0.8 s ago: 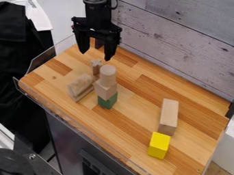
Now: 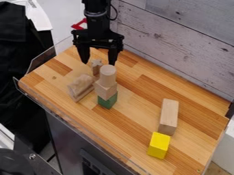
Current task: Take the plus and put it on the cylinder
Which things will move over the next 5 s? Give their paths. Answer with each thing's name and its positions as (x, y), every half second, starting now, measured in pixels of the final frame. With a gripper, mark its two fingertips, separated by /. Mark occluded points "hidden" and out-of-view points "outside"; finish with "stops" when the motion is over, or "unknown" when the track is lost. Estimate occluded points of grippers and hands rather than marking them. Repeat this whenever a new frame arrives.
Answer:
wooden plus-shaped block: (96, 67) (96, 67) (96, 67) (96, 67) (94, 67) (93, 61) (85, 31) (93, 38) (103, 50) (103, 56) (103, 58)
black robot gripper: (85, 64)/(112, 66) (82, 62)/(108, 64) (80, 64)/(107, 64) (80, 65)/(107, 65) (83, 67)/(102, 66) (84, 60)/(100, 61) (77, 29)/(94, 32) (87, 35)/(102, 41) (96, 47)/(110, 55) (96, 54)/(110, 62) (96, 56)/(109, 64)

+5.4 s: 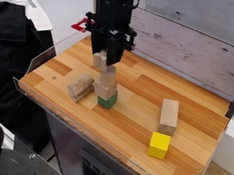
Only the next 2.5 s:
wooden plus-shaped block: (103, 60) (105, 59) (107, 62) stops
black robot gripper: (96, 57)/(109, 66) (99, 56)/(112, 64) (100, 60)/(113, 68) (99, 60)/(120, 70) (100, 58)/(125, 72) (103, 57)/(129, 73)

